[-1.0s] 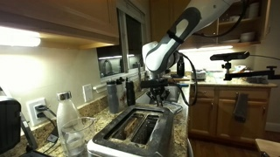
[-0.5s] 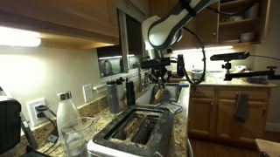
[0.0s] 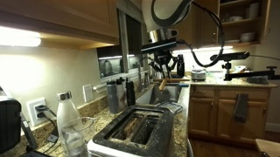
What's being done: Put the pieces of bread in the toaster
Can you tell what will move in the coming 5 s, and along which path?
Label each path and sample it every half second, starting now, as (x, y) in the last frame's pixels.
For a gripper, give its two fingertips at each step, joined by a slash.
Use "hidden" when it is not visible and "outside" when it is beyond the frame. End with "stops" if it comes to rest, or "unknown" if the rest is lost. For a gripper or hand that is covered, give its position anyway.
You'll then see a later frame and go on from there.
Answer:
slice of bread: (163, 85) (168, 83) (173, 91) (178, 103) (179, 110) (175, 110) (163, 107) (161, 113) (158, 114) (156, 117) (152, 128)
gripper: (169, 78)/(165, 78) (175, 74)/(171, 74) (178, 79)/(174, 80) (184, 91)/(179, 92) (186, 98)/(180, 99) (184, 97)/(176, 98) (173, 95)/(166, 95) (170, 101)/(163, 102) (166, 102)/(160, 102) (165, 104)/(159, 105) (167, 106)/(155, 107)

